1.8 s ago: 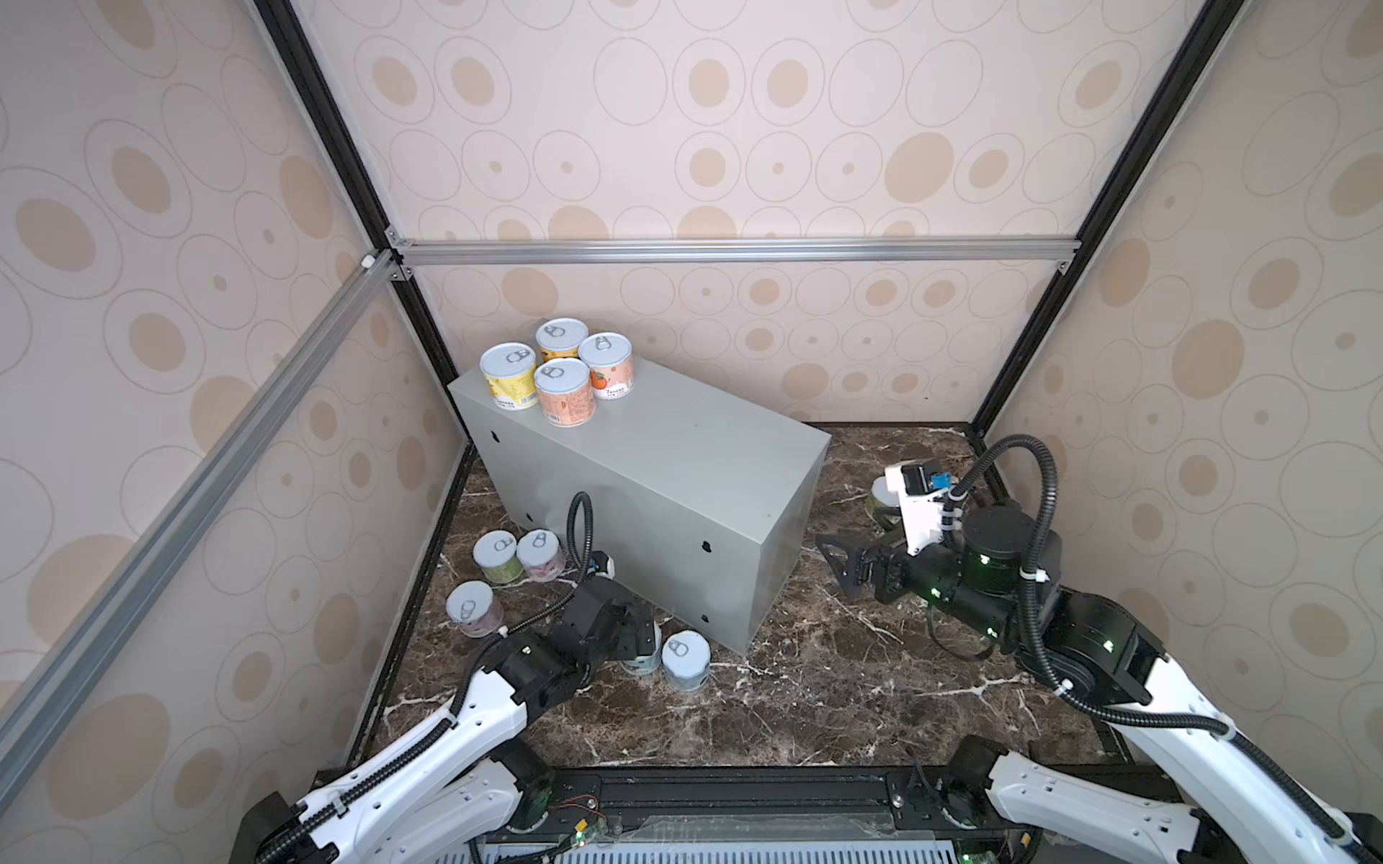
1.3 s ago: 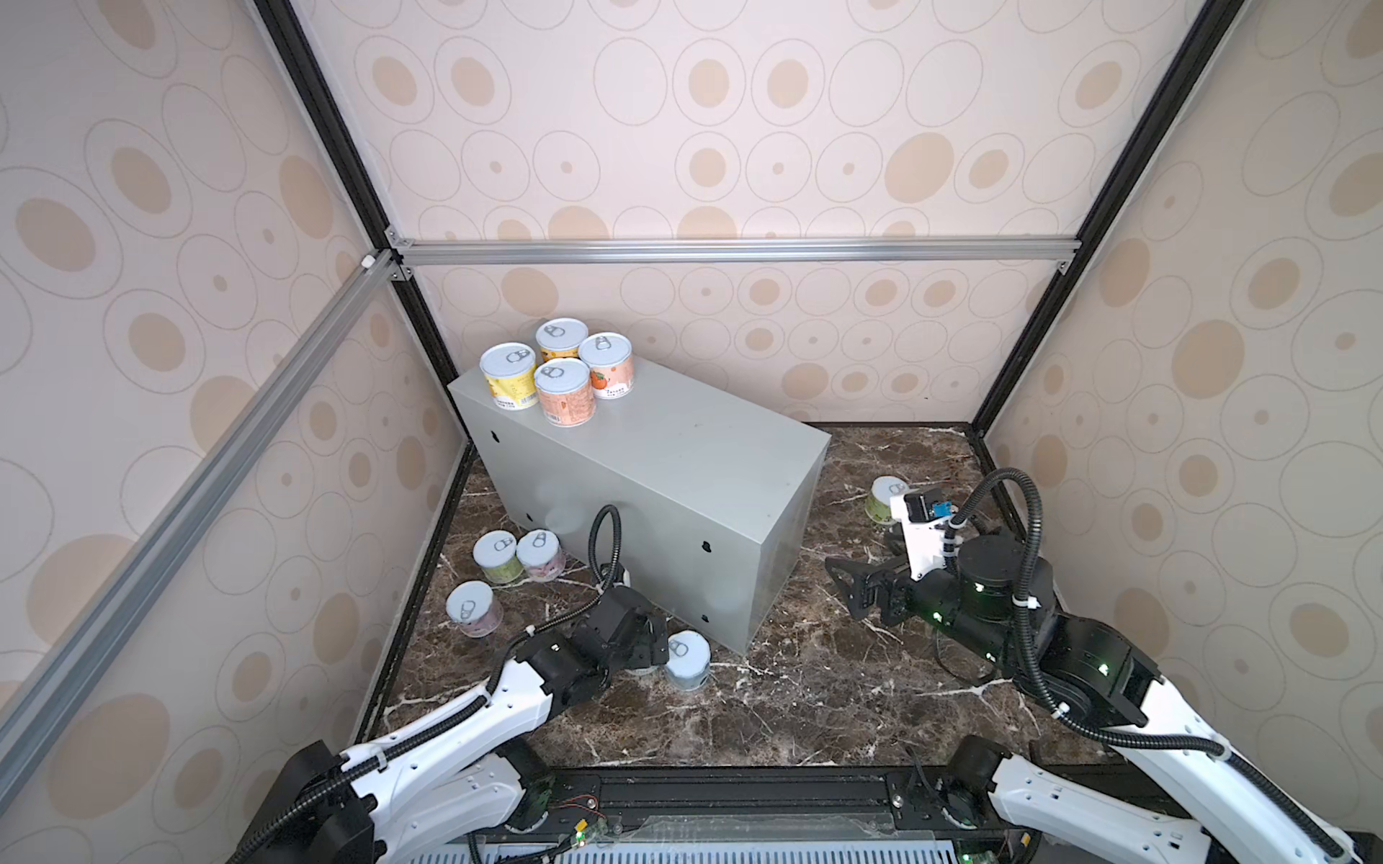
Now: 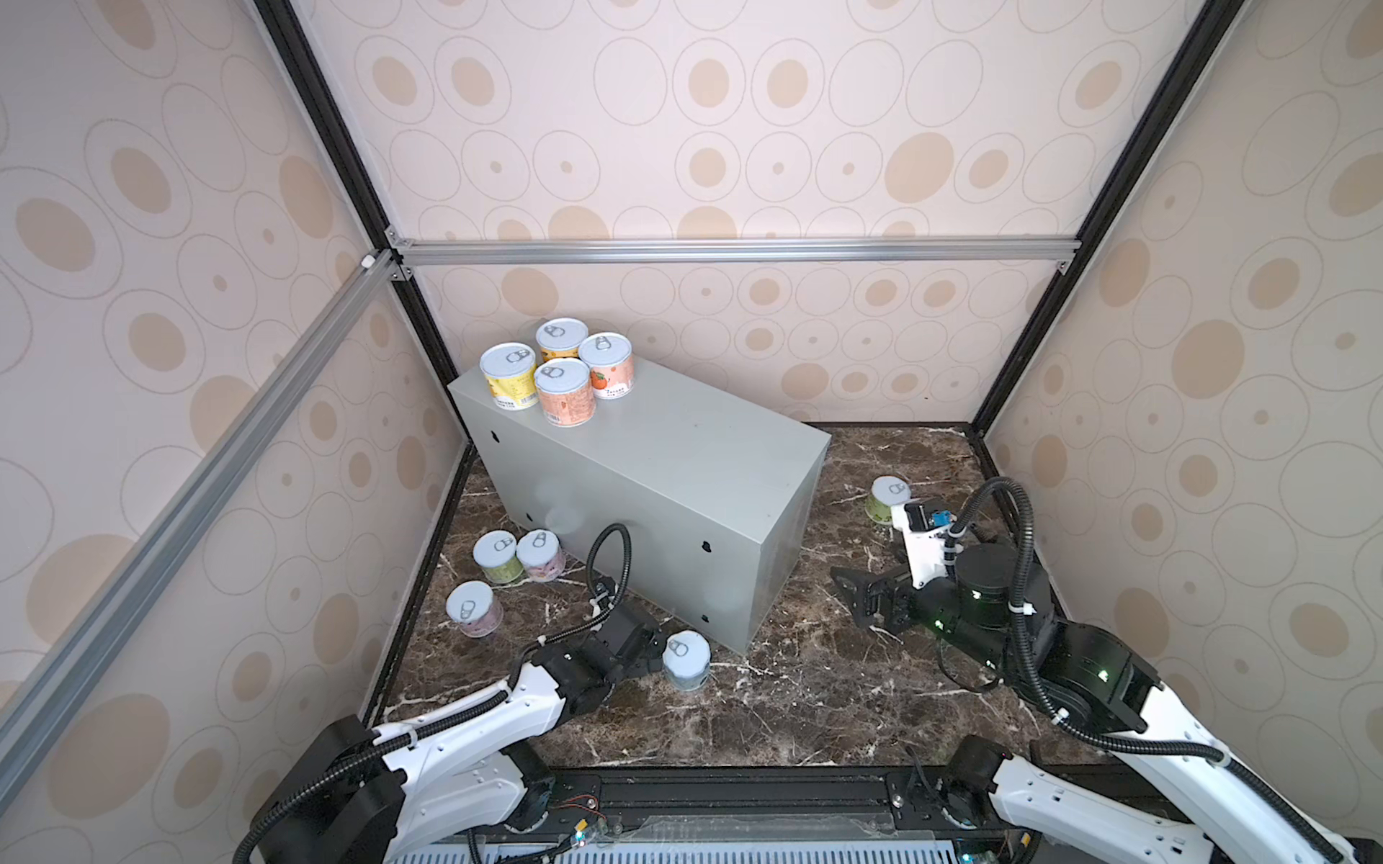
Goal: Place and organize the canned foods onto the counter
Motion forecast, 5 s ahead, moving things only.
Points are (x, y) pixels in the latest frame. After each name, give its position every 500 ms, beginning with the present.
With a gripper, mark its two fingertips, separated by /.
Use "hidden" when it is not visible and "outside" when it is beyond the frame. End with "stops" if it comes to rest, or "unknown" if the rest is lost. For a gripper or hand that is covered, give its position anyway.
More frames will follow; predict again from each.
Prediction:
light blue can with brown-marked label: (642, 648) (642, 648) (642, 648) (640, 646) (616, 607) (609, 581) (601, 552) (604, 512) (627, 471) (665, 440) (675, 427)
left gripper: (620, 635)/(663, 652) (620, 637)/(662, 655) (620, 639)/(662, 658) (618, 637)/(659, 657) (599, 613)/(644, 633) (590, 592)/(635, 609) (579, 564)/(629, 578) (579, 526)/(633, 538) (601, 485)/(658, 495) (641, 449)/(699, 458) (652, 431)/(711, 440)
right gripper: (830, 570)/(851, 609) (828, 573)/(850, 612) (826, 576)/(848, 615) (826, 577)/(847, 616) (830, 583)/(854, 622) (834, 592)/(860, 631) (833, 597)/(860, 636) (834, 596)/(864, 637) stops

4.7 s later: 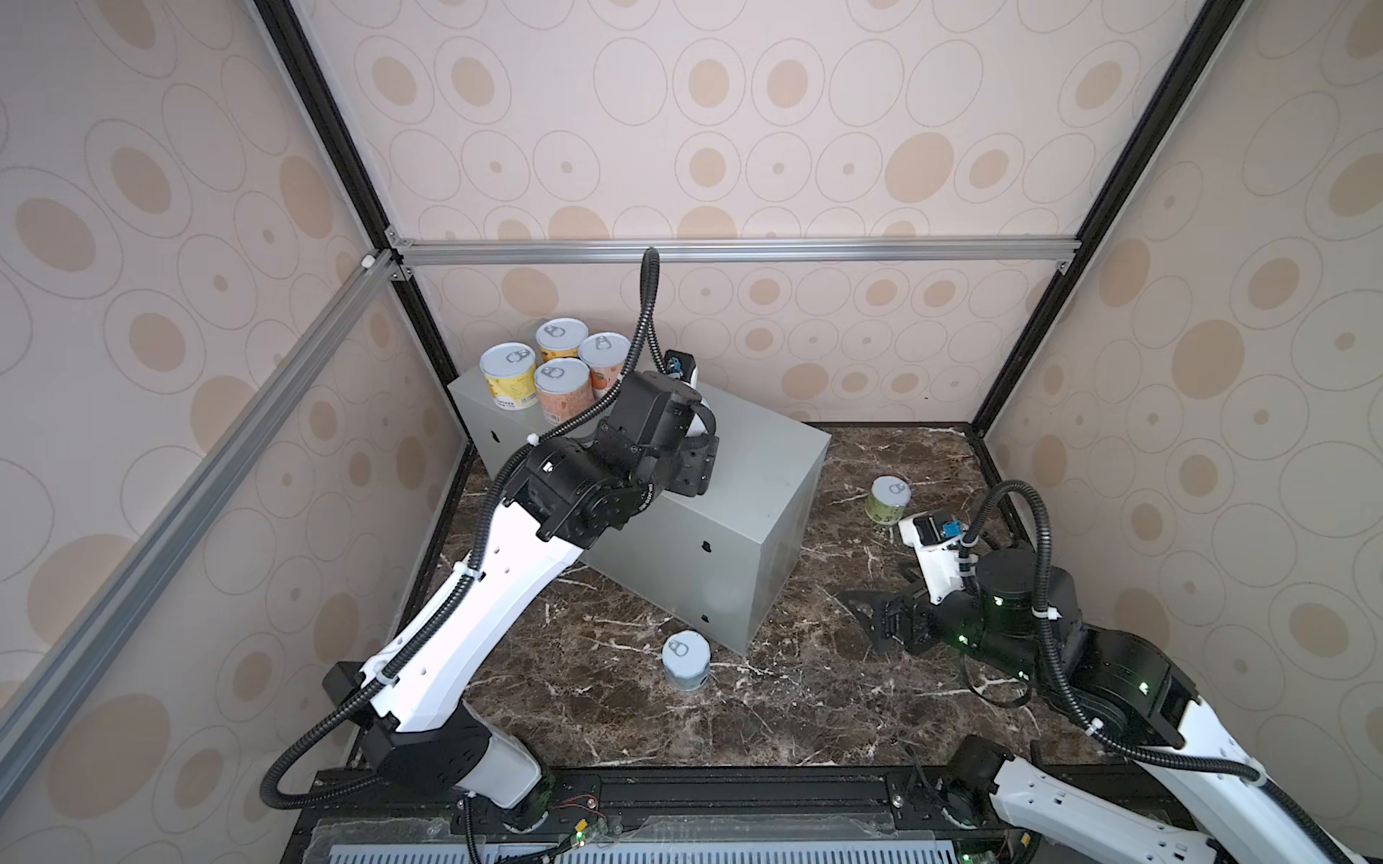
light blue can with brown-marked label: (681, 428) (672, 426) (663, 424) (659, 423) (659, 423) (659, 423) (659, 423) (661, 416) (661, 399) (656, 387) (653, 382)
left gripper: (657, 434)/(715, 443) (649, 429)/(708, 437) (641, 423)/(701, 432) (619, 447)/(679, 456) (588, 490)/(648, 498) (588, 553)/(641, 563) (595, 579)/(643, 590) stops
right gripper: (838, 592)/(873, 637) (841, 595)/(874, 639) (844, 597)/(875, 641) (834, 575)/(865, 619) (817, 537)/(849, 582) (743, 495)/(774, 540) (677, 460)/(702, 502) (647, 436)/(669, 474) (646, 418)/(667, 454) (646, 405)/(665, 442) (644, 402)/(663, 438)

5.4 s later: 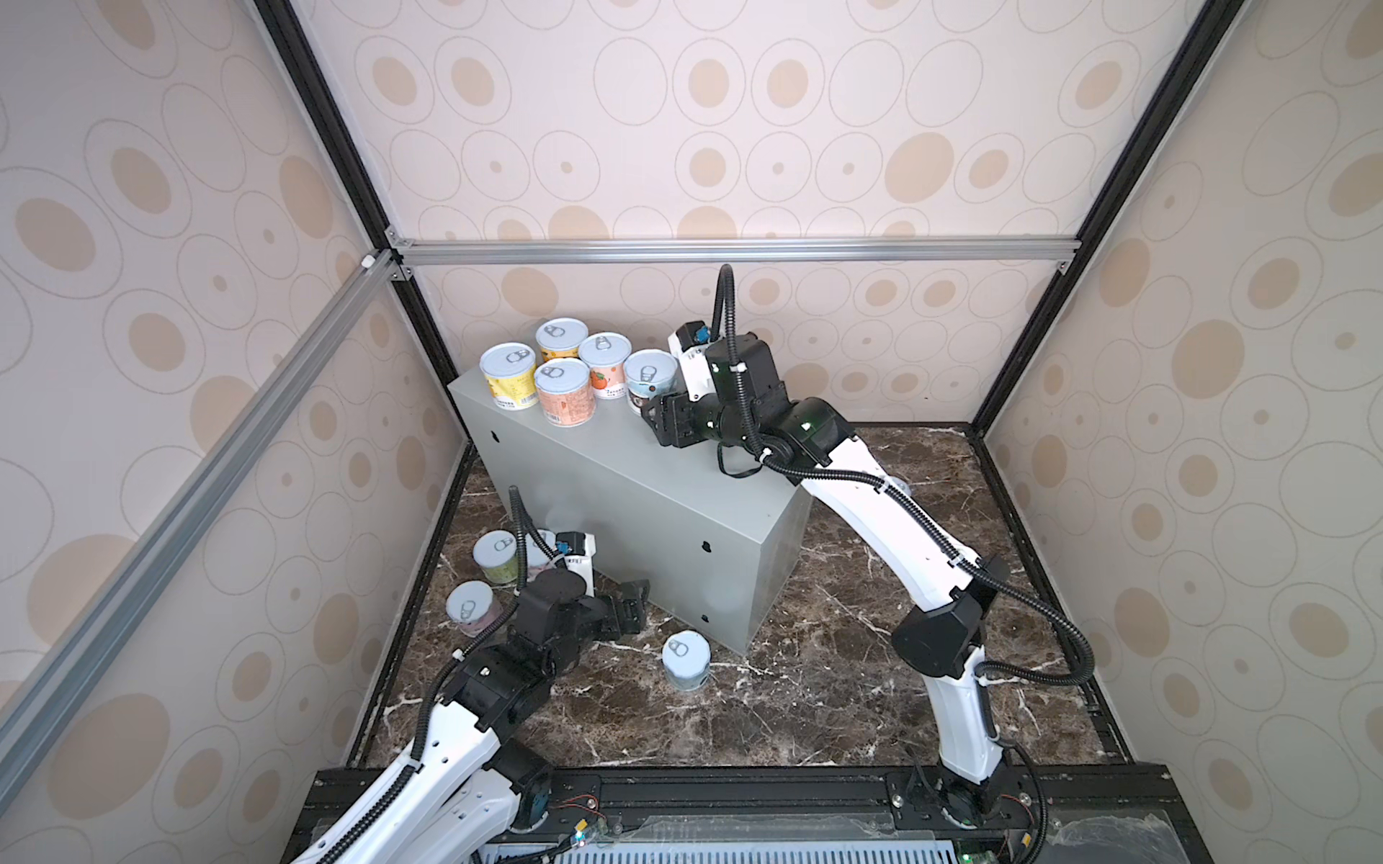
left gripper: (601, 572)/(648, 583) (603, 575)/(650, 585) (644, 607)/(687, 618) (670, 639)/(715, 654) (669, 647)/(722, 662) (655, 663)/(715, 676) (654, 664)/(713, 677) (653, 665)/(711, 678) (657, 663)/(711, 676) (659, 663)/(711, 674) (650, 653)/(702, 663)
right gripper: (642, 404)/(661, 441) (657, 413)/(678, 449) (713, 447)/(741, 490) (797, 492)/(823, 538) (834, 535)/(862, 580) (843, 551)/(869, 596) (839, 552)/(865, 596) stops

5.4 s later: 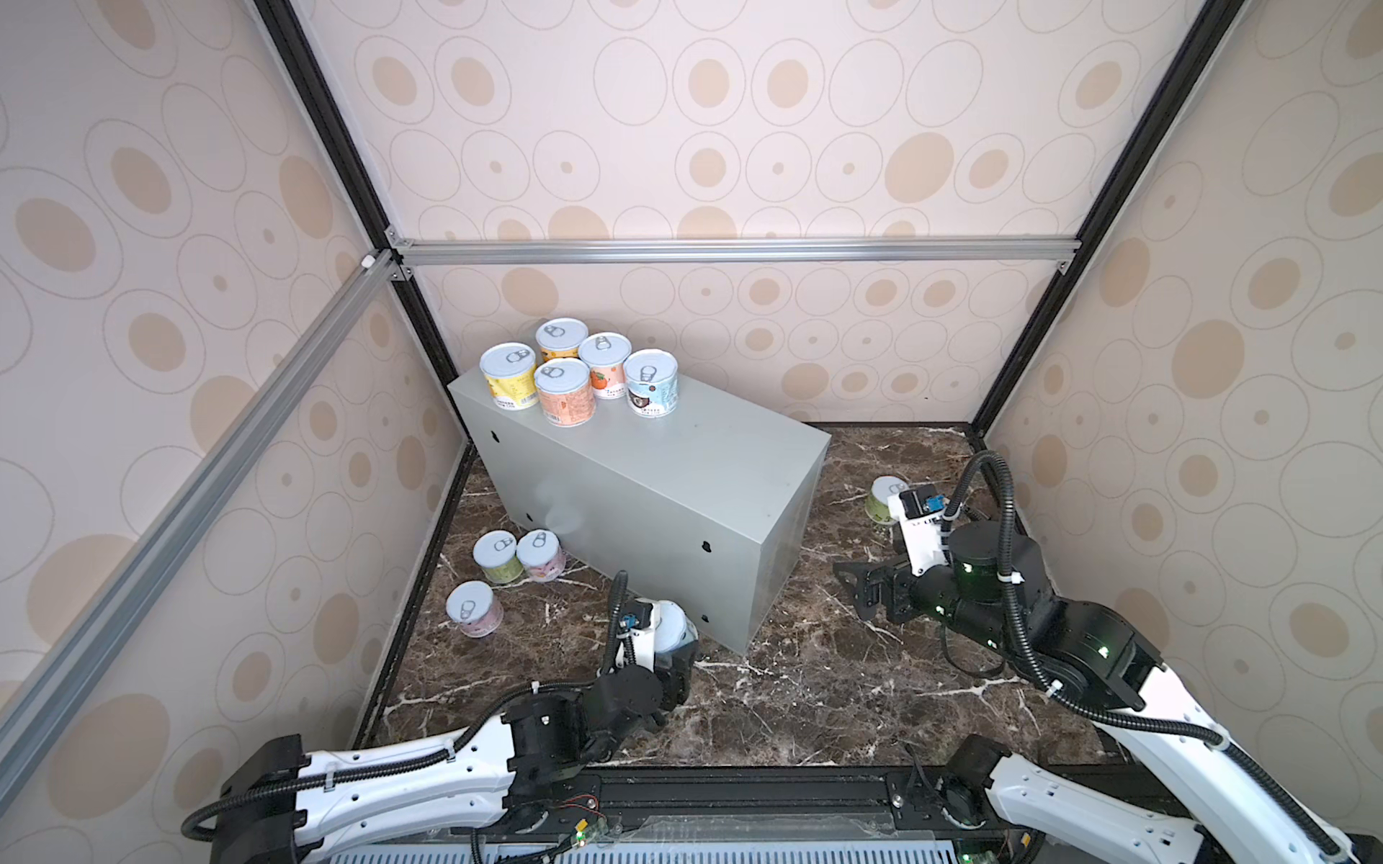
light blue can: (670, 633) (651, 601) (616, 563) (597, 515) (628, 463) (633, 432) stops
left gripper: (642, 642)/(694, 652) (625, 611)/(678, 622) (588, 572)/(648, 583) (567, 525)/(632, 538) (600, 475)/(662, 487) (605, 441)/(663, 452) (600, 426)/(658, 435) (595, 416)/(662, 425) (584, 410)/(653, 418) (547, 448)/(612, 457) (549, 532)/(601, 541)
right gripper: (832, 564)/(858, 607) (832, 569)/(860, 612) (833, 571)/(861, 616) (833, 572)/(861, 616) (831, 573)/(859, 616) (836, 574)/(864, 620) (836, 575)/(864, 620) (840, 561)/(870, 606) (830, 538)/(864, 584) (804, 517)/(839, 564) (757, 493)/(791, 537)

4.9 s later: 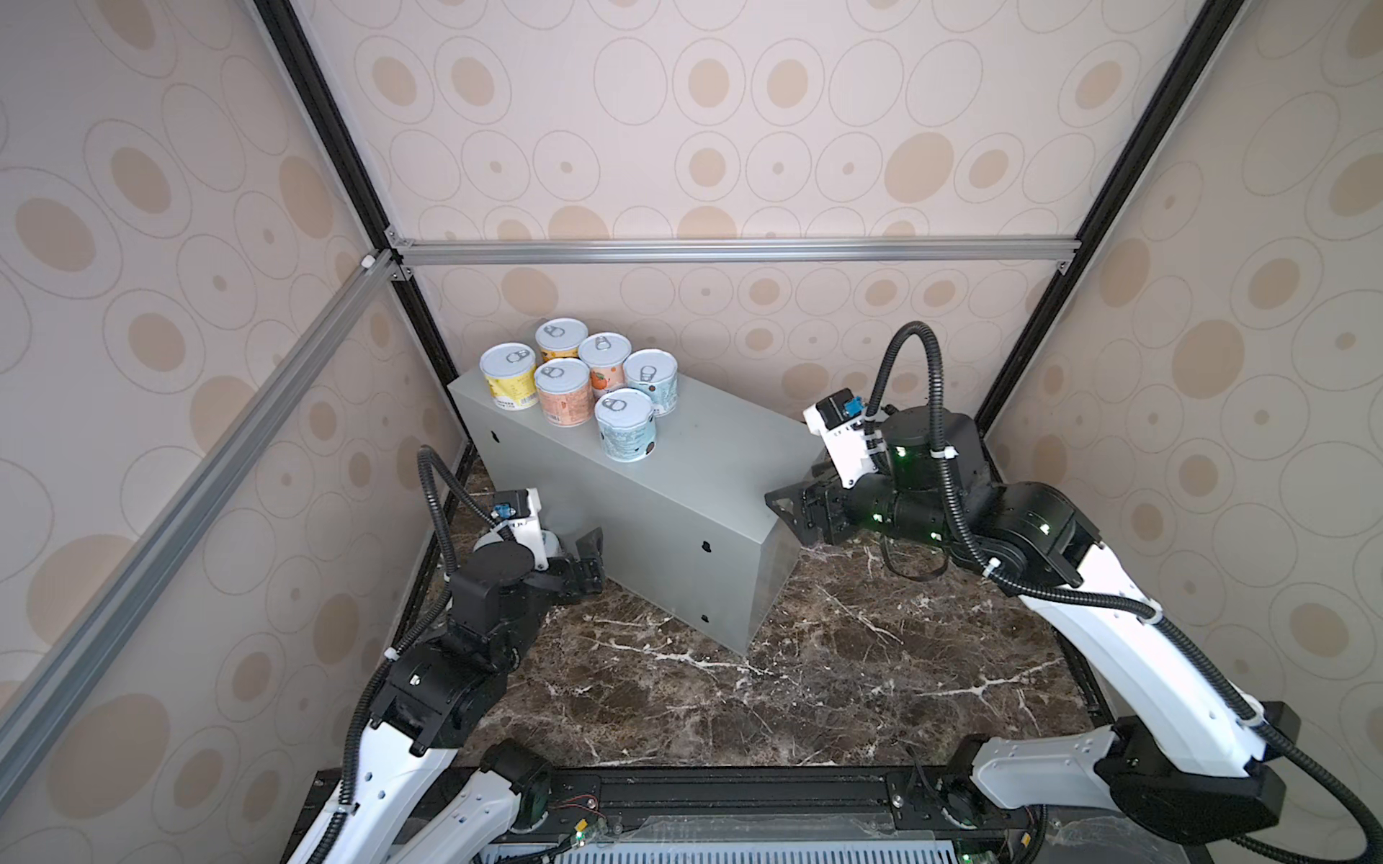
left gripper: (547, 527)/(599, 536) (566, 566)/(614, 575) (572, 564)/(620, 573) (578, 562)/(626, 571) (579, 562)/(627, 570) (575, 561)/(622, 570) (566, 560)/(611, 570) (548, 549)/(593, 560) (521, 534)/(565, 547) (486, 539)/(531, 553) (466, 555)/(513, 568)
right gripper: (765, 495)/(800, 540) (705, 480)/(733, 518) (672, 458)/(697, 495) (640, 437)/(662, 472) (637, 431)/(657, 466) (645, 431)/(666, 469) (661, 440)/(684, 478) (709, 470)/(736, 513) (798, 509)/(819, 553) (828, 562)/(845, 601) (822, 589)/(839, 627)

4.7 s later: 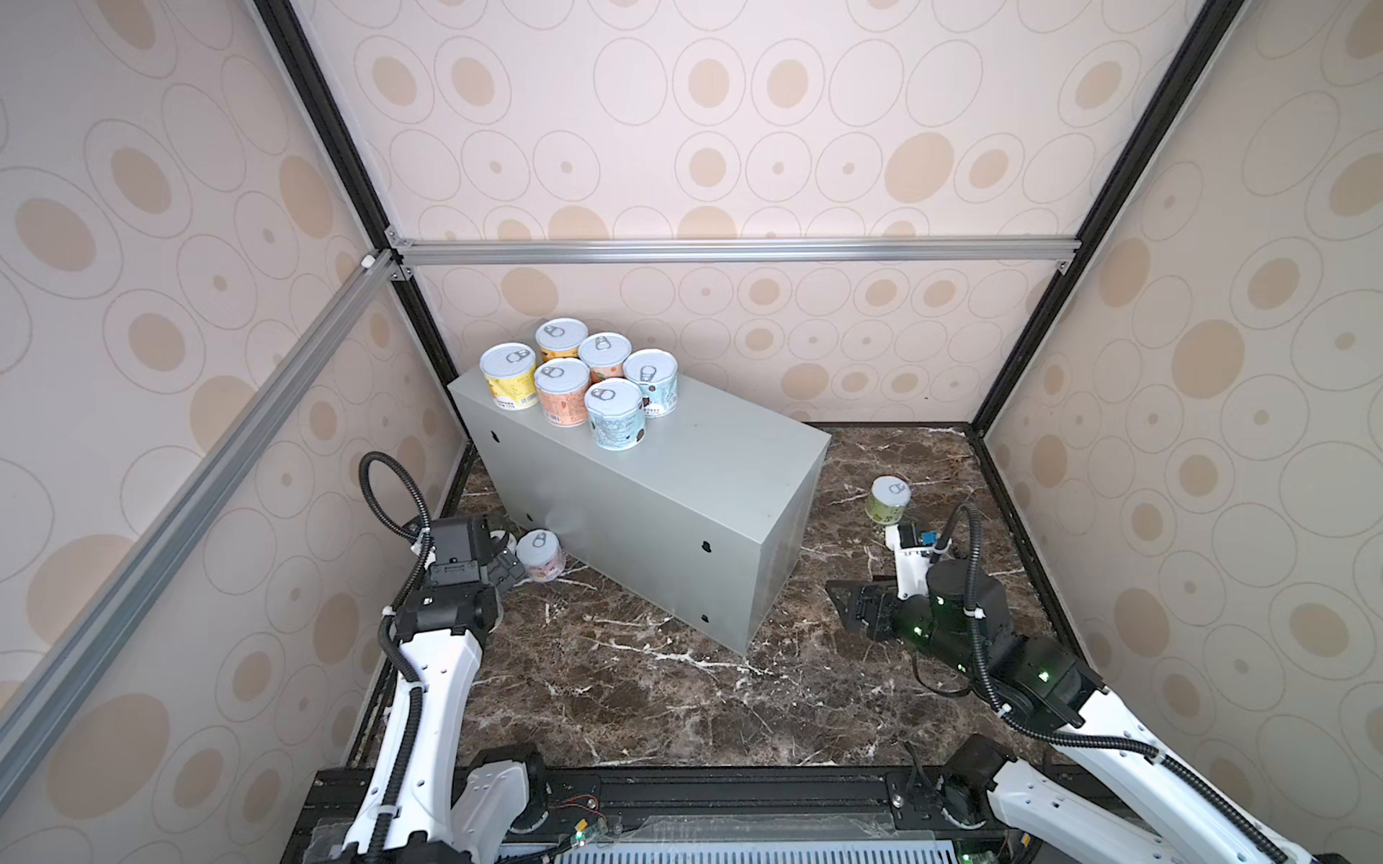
pink can: (475, 609) (475, 609) (475, 609) (475, 610) (474, 607) (476, 588) (478, 569) (488, 533) (509, 476) (549, 437) (635, 409)
left gripper: (473, 544)/(519, 557) (464, 559)/(513, 572) (462, 570)/(514, 583) (457, 581)/(513, 591) (455, 586)/(509, 596) (458, 569)/(513, 582) (462, 552)/(518, 568) (471, 519)/(525, 537) (488, 466)/(538, 486) (523, 431)/(573, 457) (611, 407)/(662, 428)
right gripper: (826, 583)/(843, 620) (820, 590)/(838, 629) (813, 592)/(833, 630) (808, 593)/(827, 628) (806, 588)/(826, 625) (809, 581)/(831, 620) (811, 574)/(836, 615) (815, 564)/(839, 606) (817, 550)/(840, 591) (808, 537)/(836, 578) (807, 533)/(833, 574)

